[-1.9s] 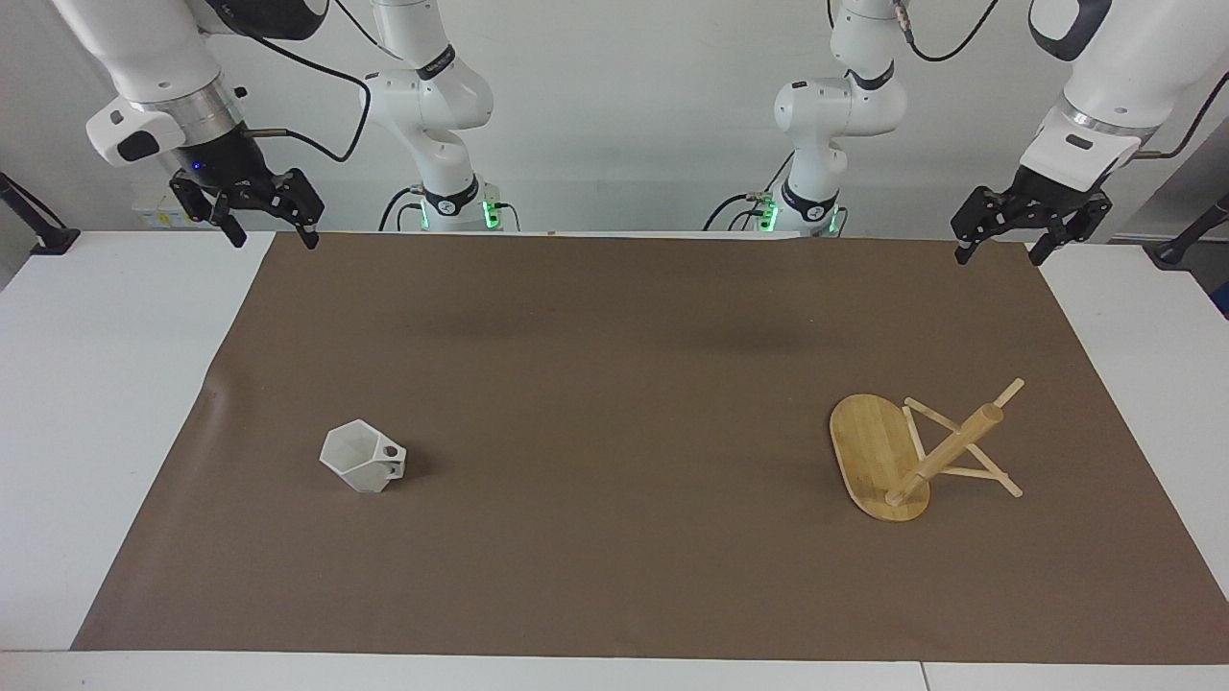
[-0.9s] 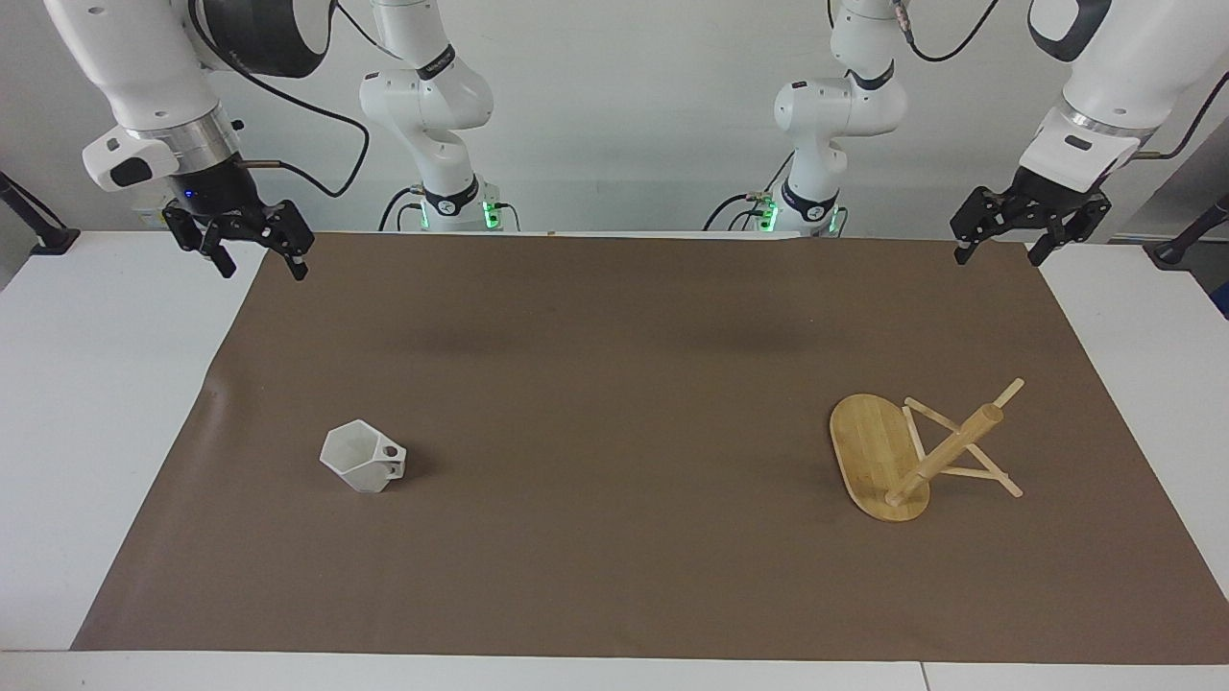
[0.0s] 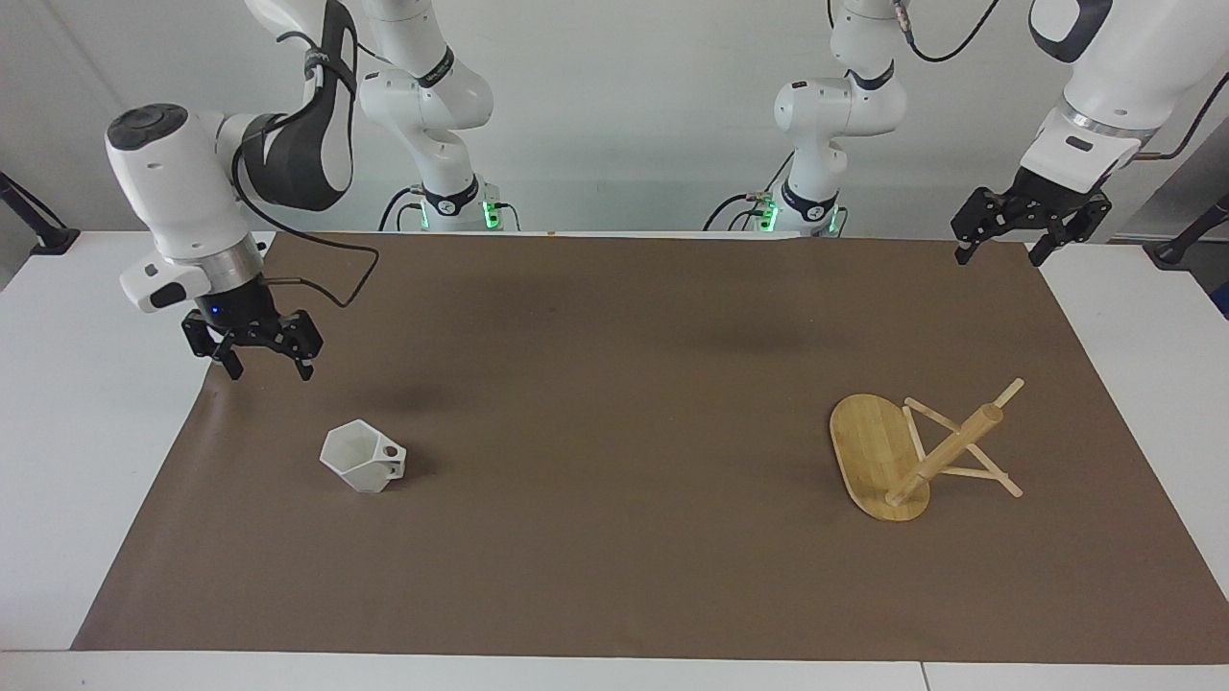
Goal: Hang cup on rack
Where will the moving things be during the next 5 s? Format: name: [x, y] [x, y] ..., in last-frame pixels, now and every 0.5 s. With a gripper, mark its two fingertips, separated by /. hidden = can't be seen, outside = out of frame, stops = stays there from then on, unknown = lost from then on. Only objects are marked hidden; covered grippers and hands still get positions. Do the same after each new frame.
white faceted cup: [363, 455] [363, 455] [363, 455] [363, 455] [363, 455] [357, 460] [355, 463] [362, 442] [424, 384] [530, 341] [628, 302]
robot's right gripper: [240, 377]/[306, 378] [254, 437]/[316, 438] [266, 452]/[322, 452] [274, 460]/[331, 460] [289, 465]/[342, 464] [305, 469]/[331, 468] [316, 469]/[321, 469] [325, 449]/[328, 449] [375, 389]/[378, 388] [494, 352]/[497, 350] [598, 314]/[601, 312]

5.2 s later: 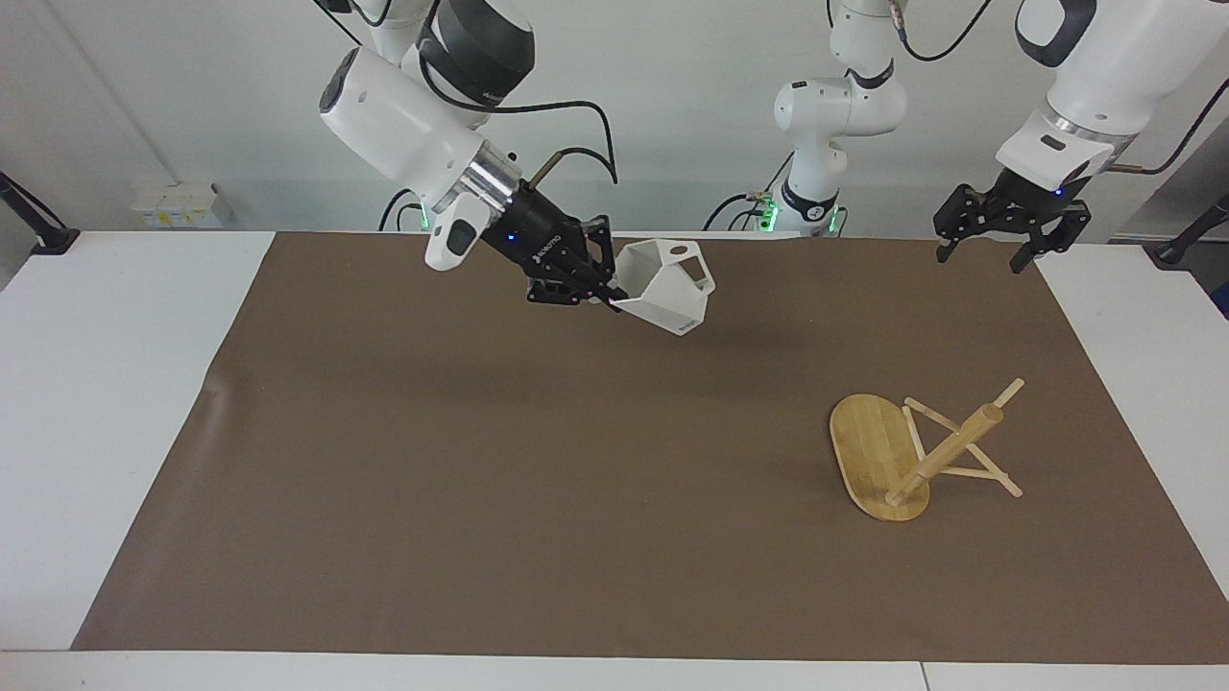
white faceted cup: [664, 286] [728, 276] [752, 270] [764, 262] [782, 250] [795, 240] [794, 242] [791, 244] [789, 245] stops
robot's left gripper: [944, 258]/[1013, 267] [927, 273]/[995, 295] [896, 266]/[957, 304] [866, 263]/[918, 308] [820, 249]/[865, 297] [797, 246]/[837, 296] [785, 242]/[822, 292] [783, 249]/[811, 288] [783, 250]/[811, 289] [785, 253]/[812, 290] [790, 257]/[820, 294]
robot's right gripper: [623, 306]/[626, 304] [690, 298]/[693, 296] [711, 291]/[713, 289] [721, 286]/[724, 283] [744, 270]/[747, 267] [754, 263]/[757, 261] [752, 266]/[755, 264] [751, 269]/[754, 267] [751, 271]/[753, 268] [748, 274]/[757, 266] [722, 285]/[771, 245]

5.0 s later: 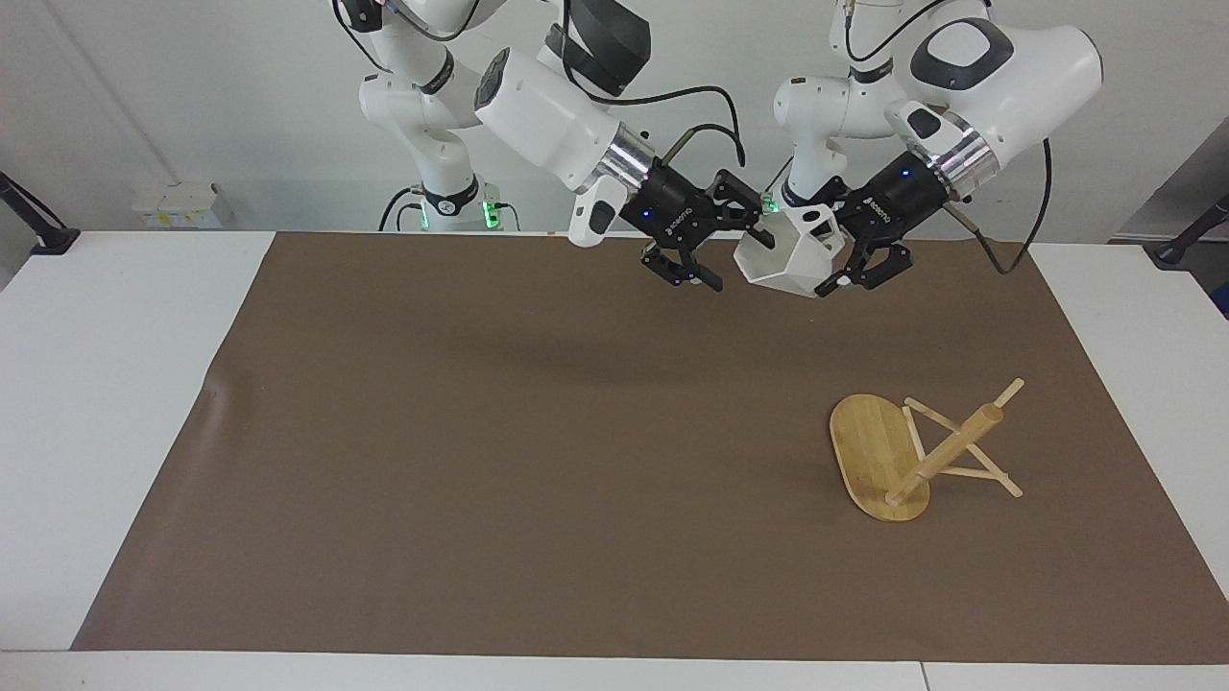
white faceted cup: [789, 251] [802, 282] [825, 323] [844, 364] [860, 403] [881, 422] [892, 430] [894, 432] [899, 433] stops
robot's left gripper: [789, 256]/[819, 293] [798, 282]/[833, 317] [819, 316]/[858, 347] [833, 354]/[875, 380] [839, 387]/[883, 409] [847, 400]/[889, 417] [855, 409]/[893, 422] stops
robot's right gripper: [725, 285]/[770, 247] [672, 291]/[726, 251] [518, 312]/[574, 282] [376, 324]/[443, 309] [249, 321]/[321, 316] [219, 319]/[291, 317] [217, 299]/[288, 300] [229, 294]/[298, 294] [228, 290]/[297, 291] [228, 288]/[298, 289] [214, 278]/[285, 279]

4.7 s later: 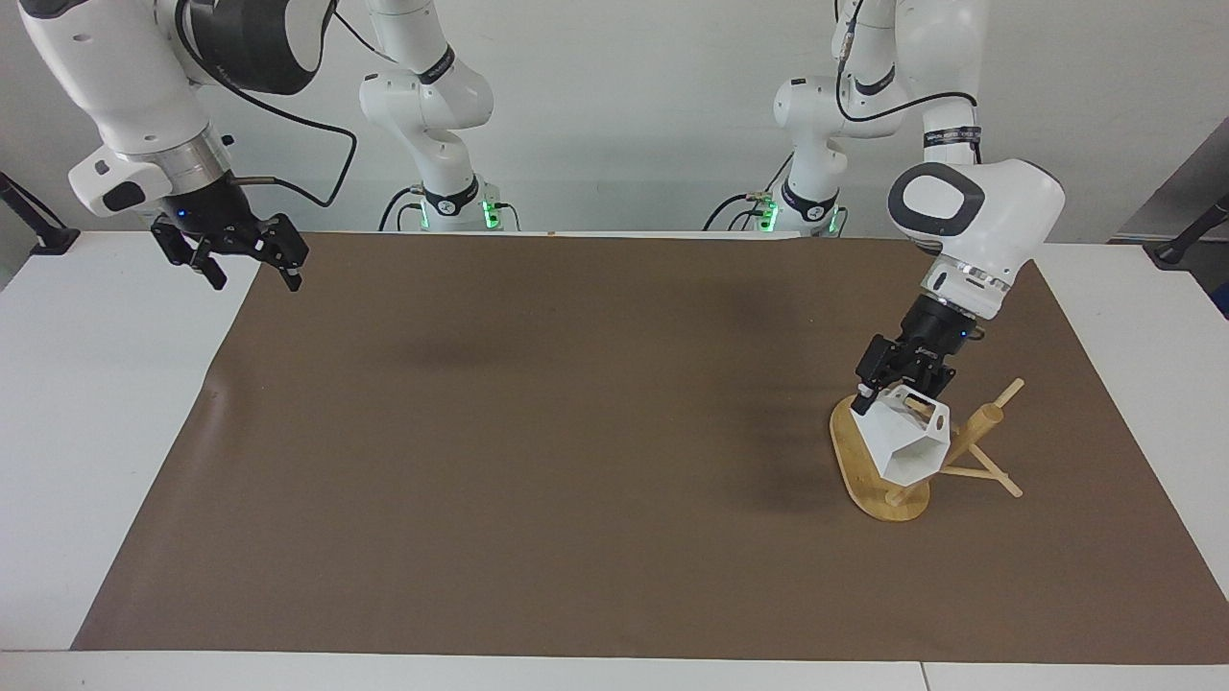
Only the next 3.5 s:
robot's left gripper: [862, 413]/[892, 423] [867, 413]/[897, 423] [871, 409]/[908, 421] [888, 400]/[932, 415] [921, 359]/[976, 374] [954, 285]/[1021, 296] [926, 254]/[996, 266] [932, 253]/[1003, 261]

